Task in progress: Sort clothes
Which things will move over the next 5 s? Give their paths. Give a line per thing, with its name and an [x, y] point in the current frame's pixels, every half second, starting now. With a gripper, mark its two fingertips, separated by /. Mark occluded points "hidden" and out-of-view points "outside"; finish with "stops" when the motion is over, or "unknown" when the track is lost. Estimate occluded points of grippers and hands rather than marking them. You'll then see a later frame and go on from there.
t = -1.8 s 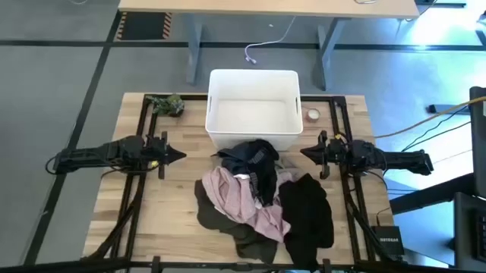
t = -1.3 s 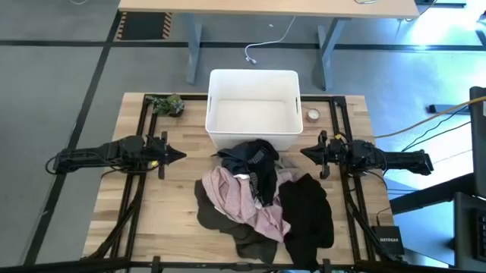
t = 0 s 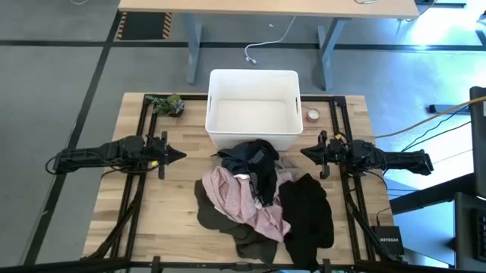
robot's left gripper: [186, 156]/[186, 156] [186, 156]/[186, 156] [186, 156]/[186, 156] [186, 155]/[186, 155] [174, 136]/[174, 136] [178, 127]/[178, 127] [233, 147]/[233, 147] [261, 165]/[260, 170] [257, 163]/[255, 173] [251, 161]/[249, 170] [262, 183]/[262, 183]
robot's right gripper: [300, 152]/[300, 151] [300, 152]/[300, 151] [300, 152]/[300, 151] [301, 151]/[301, 149] [306, 141]/[306, 139] [300, 146]/[300, 145] [296, 147]/[296, 146] stops

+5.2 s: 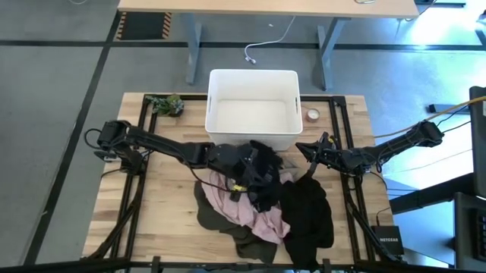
black underwear with printed waistband: [264, 174] [258, 147] [241, 107] [235, 111] stops
large black garment: [306, 218] [306, 218] [306, 218] [306, 218] [306, 218] [306, 218] [306, 217] [307, 216] [308, 212] [298, 168] [293, 132]
robot's left gripper: [265, 184]/[265, 185] [256, 121]/[256, 121] [229, 62]/[230, 63] [221, 81]/[226, 88] [218, 101]/[221, 109] [214, 115]/[216, 123] [214, 117]/[216, 125] stops
robot's right gripper: [296, 145]/[296, 144] [296, 144]/[297, 143] [297, 142]/[298, 141] [297, 144]/[297, 143] [285, 169]/[284, 158] [292, 205]/[295, 194] [299, 217]/[300, 206] [302, 202]/[302, 201] [295, 185]/[295, 184] [304, 117]/[304, 116] [297, 51]/[297, 51]

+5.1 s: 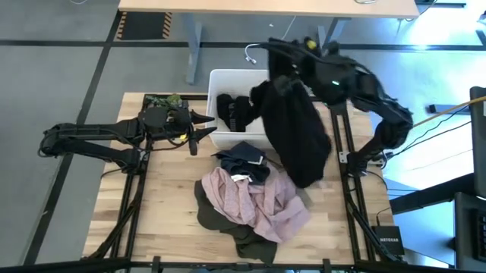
large black garment: [292, 125] [283, 124] [288, 136] [287, 133] [287, 133] [286, 129] [283, 127] [276, 125] [269, 123] [266, 125] [269, 133]
robot's right gripper: [288, 50]/[288, 50] [263, 71]/[270, 65] [282, 107]/[291, 97] [289, 157]/[296, 147] [291, 165]/[299, 157] [296, 153]/[297, 152] [288, 124]/[288, 124] [289, 53]/[289, 52] [256, 50]/[260, 48] [265, 71]/[274, 61] [270, 89]/[283, 75]

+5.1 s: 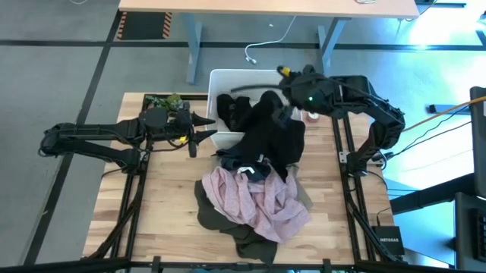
large black garment: [270, 135] [266, 135] [266, 135] [266, 135] [266, 135] [266, 135] [266, 135] [266, 130] [257, 113] [255, 114] [255, 120]
robot's right gripper: [269, 99]/[280, 84] [271, 139]/[279, 124] [288, 151]/[293, 137] [285, 140]/[286, 138] [280, 150]/[281, 148] [287, 158]/[294, 147] [287, 149]/[288, 148] [276, 119]/[276, 119] [269, 53]/[271, 52] [267, 78]/[275, 69] [276, 145]/[279, 133]

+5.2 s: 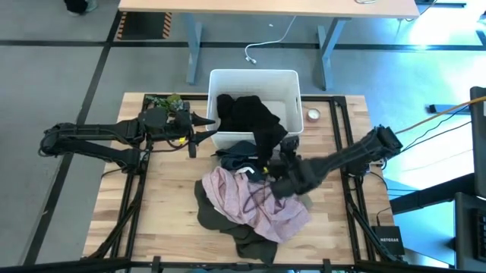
robot's right gripper: [280, 153]/[280, 143] [267, 152]/[268, 143] [264, 120]/[270, 111] [277, 153]/[280, 142] [274, 146]/[278, 139] [269, 126]/[276, 117] [270, 149]/[275, 138] [271, 161]/[278, 153] [264, 150]/[271, 141] [262, 134]/[263, 133] [272, 98]/[275, 95]

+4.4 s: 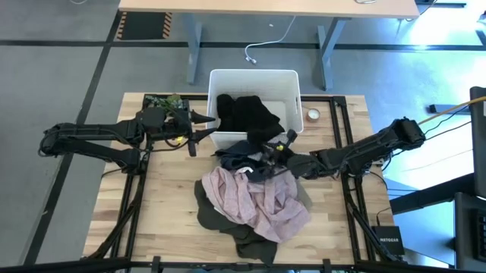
navy garment with white tags: [243, 160] [243, 160] [243, 160] [243, 159] [242, 159] [246, 146] [256, 114] [261, 93] [259, 95] [255, 122] [256, 122]
robot's right gripper: [261, 142]/[261, 141] [272, 99]/[274, 98] [260, 147]/[265, 135] [260, 178]/[263, 167] [254, 174]/[256, 167] [254, 153]/[254, 153] [264, 100]/[264, 100] [281, 48]/[281, 48] [263, 72]/[269, 66] [255, 139]/[260, 125] [251, 199]/[252, 185]

